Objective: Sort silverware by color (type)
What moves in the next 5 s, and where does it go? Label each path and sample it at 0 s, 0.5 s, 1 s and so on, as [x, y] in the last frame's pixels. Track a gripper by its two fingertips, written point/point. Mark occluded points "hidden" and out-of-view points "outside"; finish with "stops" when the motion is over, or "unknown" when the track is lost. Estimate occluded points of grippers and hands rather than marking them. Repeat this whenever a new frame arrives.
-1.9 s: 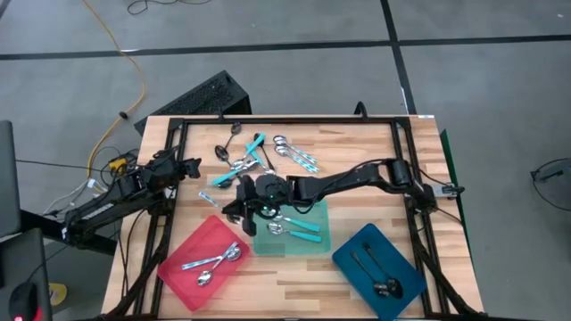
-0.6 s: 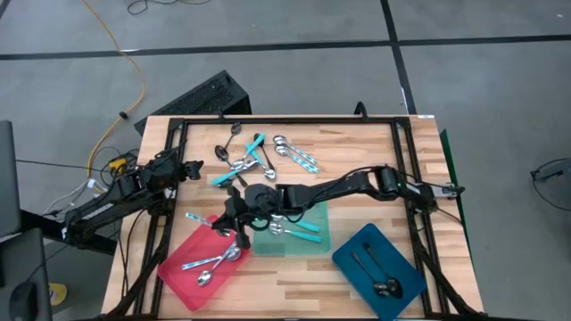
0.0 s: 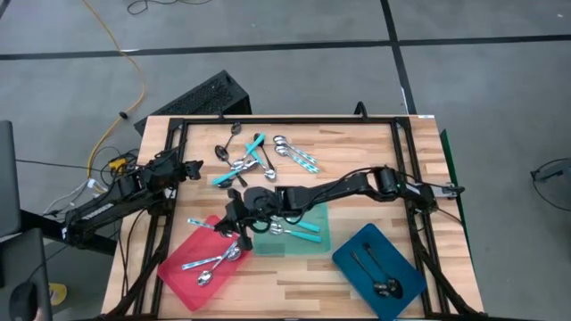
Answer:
spoon with blue-white patterned handle: [211, 227] [212, 241] [216, 247] [217, 250] [219, 252] [220, 253] [218, 254] [214, 254] stops
robot's right gripper: [214, 231]/[214, 230] [212, 244]/[212, 243] [220, 249]/[219, 248] [218, 255]/[218, 254] [225, 253]/[225, 252] [226, 253]/[225, 250] [226, 252]/[225, 249] [226, 252]/[223, 245] [213, 234]/[210, 225] [226, 182]/[227, 174] [254, 162]/[258, 154]

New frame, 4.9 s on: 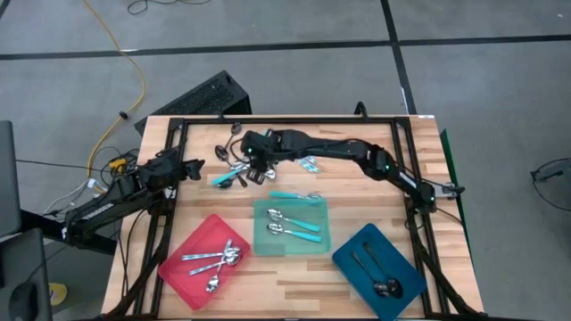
robot's left gripper: [198, 161]/[204, 161] [209, 161]/[214, 163] [220, 161]/[226, 164] [211, 135]/[217, 139] [200, 128]/[208, 133] stops
robot's right gripper: [254, 164]/[258, 157] [261, 151]/[267, 141] [270, 139]/[275, 129] [251, 125]/[256, 115] [251, 144]/[256, 135] [256, 162]/[261, 154] [261, 164]/[266, 156] [261, 164]/[267, 155] [264, 170]/[270, 162] [265, 170]/[270, 164] [269, 169]/[269, 169]

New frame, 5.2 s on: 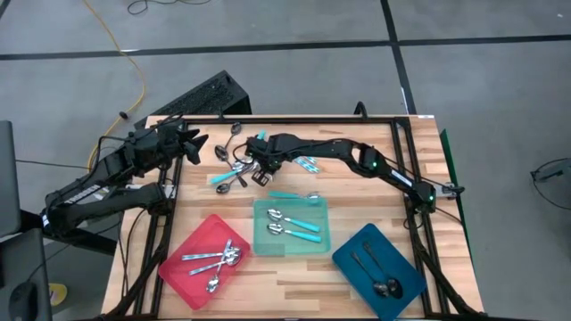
spoon with teal handle: [261, 162] [261, 158] [261, 147] [258, 142] [253, 144] [248, 145] [245, 141] [242, 136] [245, 144] [263, 143] [262, 142]
spoon with teal handle: [250, 151] [249, 150] [233, 160] [224, 165] stops
robot's left gripper: [200, 131]/[208, 135] [200, 131]/[208, 135] [202, 135]/[210, 140] [211, 131]/[216, 134] [213, 130]/[217, 136] [194, 117]/[191, 126] [196, 106]/[202, 110] [200, 109]/[203, 116] [200, 116]/[199, 125] [191, 120]/[187, 132] [184, 96]/[185, 105]
robot's right gripper: [270, 170]/[270, 170] [273, 165]/[273, 165] [271, 159]/[271, 158] [265, 153]/[265, 153] [266, 139]/[266, 139] [270, 149]/[270, 148] [259, 154]/[260, 154] [253, 141]/[253, 140] [265, 141]/[265, 141] [276, 152]/[276, 152] [253, 163]/[253, 162]

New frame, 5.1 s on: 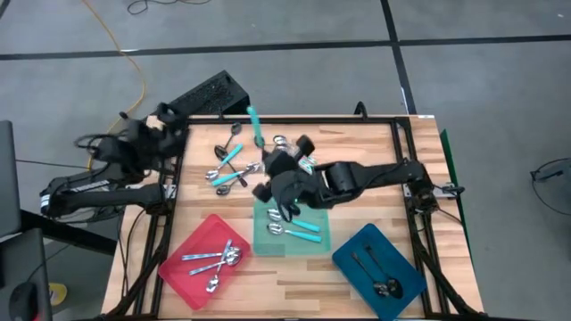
spoon with teal handle: [260, 143] [257, 164] [272, 185] [275, 205] [287, 215] [292, 223] stops
robot's left gripper: [192, 111]/[192, 123] [200, 123]/[197, 137] [233, 138]/[233, 146] [232, 135]/[233, 142] [235, 136]/[236, 143] [237, 135]/[239, 142] [236, 134]/[239, 141] [235, 135]/[239, 141] [226, 139]/[232, 144] [229, 149]/[235, 155] [236, 151]/[242, 156]
robot's right gripper: [265, 150]/[265, 150] [274, 168]/[274, 168] [281, 192]/[281, 192] [288, 213]/[288, 213] [301, 221]/[301, 221] [301, 229]/[301, 227] [300, 229]/[299, 222] [292, 211]/[293, 202] [288, 180]/[291, 173] [299, 162]/[304, 157] [302, 143]/[307, 139]

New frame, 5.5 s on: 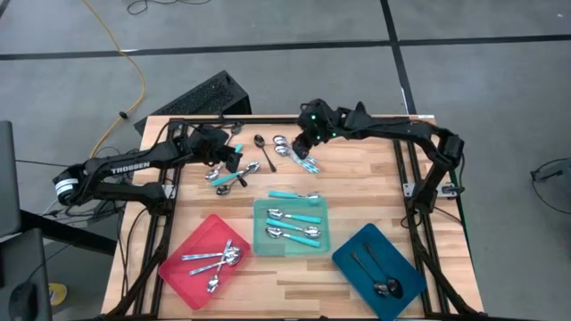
spoon with blue-white patterned handle: [294, 149] [294, 149] [294, 149] [294, 149] [294, 149] [294, 149] [295, 149] [294, 142] [292, 127] [291, 117] [290, 114]
robot's right gripper: [291, 144]/[295, 140] [294, 141]/[298, 137] [298, 138]/[302, 133] [298, 150]/[304, 143] [295, 154]/[300, 146] [298, 158]/[304, 151] [305, 159]/[306, 157] [302, 150]/[303, 148] [296, 133]/[298, 131] [294, 126]/[296, 124] [297, 121]/[299, 119]

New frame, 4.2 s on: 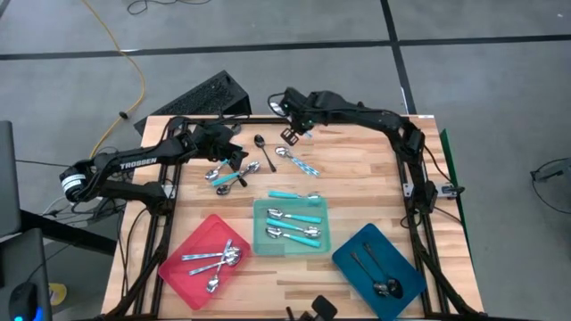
spoon with blue-white patterned handle: [291, 119] [290, 116] [287, 116] [279, 121] [271, 137] [263, 169] [232, 183] [225, 207] [223, 214] [221, 214] [218, 213]
robot's right gripper: [297, 127]/[298, 126] [295, 127]/[297, 125] [296, 114]/[298, 112] [288, 123]/[290, 120] [291, 156]/[293, 154] [287, 183]/[289, 180] [246, 196]/[247, 192] [244, 216]/[244, 213] [244, 229]/[244, 225] [239, 226]/[239, 222] [236, 217]/[236, 214]

